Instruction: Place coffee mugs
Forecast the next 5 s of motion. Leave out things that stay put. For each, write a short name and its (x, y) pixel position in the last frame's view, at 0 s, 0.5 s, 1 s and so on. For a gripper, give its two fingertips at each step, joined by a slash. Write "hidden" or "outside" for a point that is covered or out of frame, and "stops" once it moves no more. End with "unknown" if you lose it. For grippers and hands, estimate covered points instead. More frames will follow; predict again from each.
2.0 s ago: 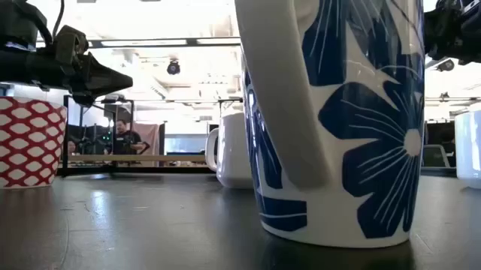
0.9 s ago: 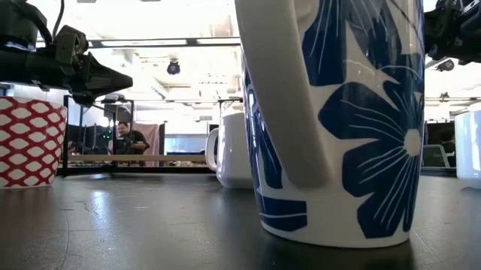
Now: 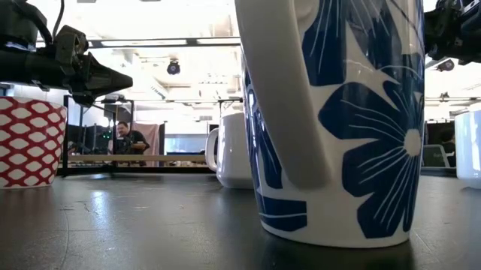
right gripper: (380, 49)/(380, 54) (380, 49)/(380, 54) (380, 49)/(380, 54) (380, 49)/(380, 54) (378, 48)/(378, 53) (372, 41)/(372, 45) (364, 46)/(364, 50) (360, 54)/(361, 58) (359, 68)/(363, 72) (355, 83)/(362, 86) (347, 95)/(357, 97)

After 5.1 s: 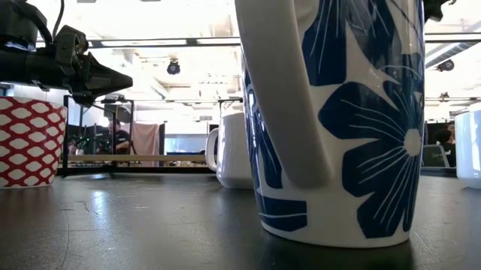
white mug with dark leaf pattern: hidden hidden hidden hidden hidden hidden hidden (262, 72) (240, 74) (218, 83) (218, 113)
right gripper: (346, 97)/(356, 100) (338, 109)/(349, 111) (332, 116)/(341, 118) (329, 119)/(335, 120) (326, 115)/(329, 116) (320, 104)/(324, 104) (300, 75)/(304, 76) (272, 58)/(275, 58) (244, 55)/(248, 56) (222, 64)/(225, 65) (219, 97)/(222, 97)

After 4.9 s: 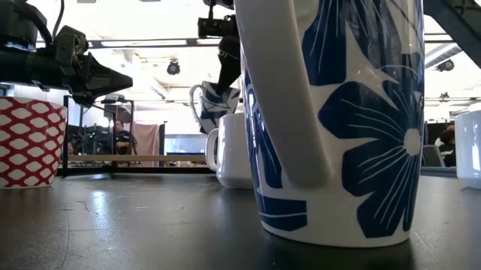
white mug with dark leaf pattern: (216, 110) (223, 125) (224, 133) stops
left gripper: (132, 79)/(132, 84) (132, 79)/(132, 84) (132, 79)/(132, 84) (132, 79)/(132, 84) (132, 79)/(132, 84) (132, 79)/(132, 84) (131, 55)/(131, 60) (142, 43)/(143, 50) (179, 81)/(177, 86) (193, 100)/(187, 106) (209, 106)/(200, 110)
right gripper: (218, 94)/(222, 94) (222, 109)/(225, 109) (222, 117)/(227, 117) (222, 118)/(229, 119) (224, 105)/(231, 103) (232, 55)/(238, 55) (267, 34)/(273, 35) (297, 30)/(303, 31) (308, 34)/(314, 35) stops

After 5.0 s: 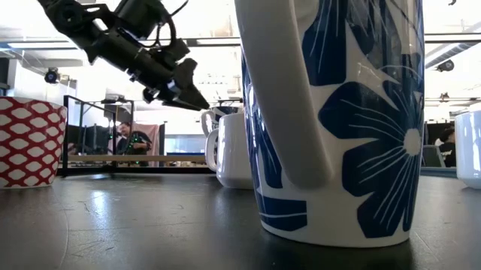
left gripper: (209, 106)/(200, 110) (212, 111)/(201, 112) (208, 112)/(197, 112) (208, 116)/(198, 116) (210, 116)/(201, 116) (211, 116)/(203, 117) (212, 113)/(205, 115) (211, 113)/(204, 114) (208, 113)/(202, 113) (210, 107)/(205, 108) (217, 95)/(214, 96)
right gripper: (308, 34)/(314, 35) (308, 34)/(314, 35) (308, 34)/(314, 35) (308, 34)/(314, 35) (308, 34)/(314, 35) (308, 34)/(314, 35) (308, 34)/(314, 35) (308, 34)/(314, 35) (308, 34)/(314, 35) (308, 34)/(314, 35) (316, 39)/(322, 40)

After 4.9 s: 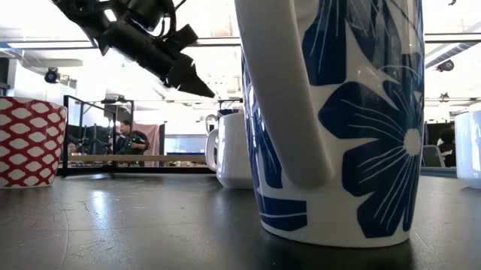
left gripper: (215, 95)/(213, 97) (223, 92)/(220, 93) (232, 100)/(228, 102) (234, 116)/(228, 117) (233, 111)/(229, 112) (233, 106)/(230, 109) (239, 114)/(235, 116) (236, 119)/(232, 121) stops
right gripper: (312, 36)/(318, 37) (334, 52)/(340, 54) (368, 83)/(374, 84) (376, 90)/(382, 92) stops

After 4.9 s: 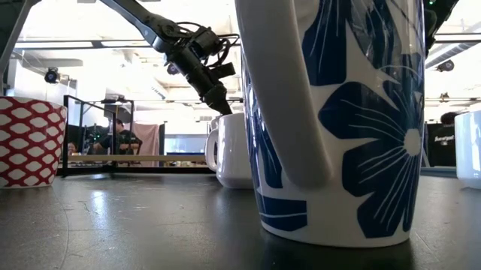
left gripper: (236, 119)/(232, 121) (238, 120)/(231, 121) (231, 106)/(225, 107) (225, 93)/(220, 94) (214, 75)/(210, 77) (202, 57)/(199, 62) (196, 44)/(195, 52) (187, 30)/(187, 39) (183, 23)/(183, 32) (183, 15)/(184, 24) (183, 6)/(184, 15)
right gripper: (376, 90)/(382, 92) (376, 90)/(382, 92) (367, 81)/(373, 83) (358, 73)/(364, 74) (347, 60)/(353, 62) (335, 44)/(340, 47) (329, 35)/(333, 39) (327, 29)/(330, 33) (327, 26)/(329, 30) (329, 23)/(330, 28) (330, 20)/(332, 25)

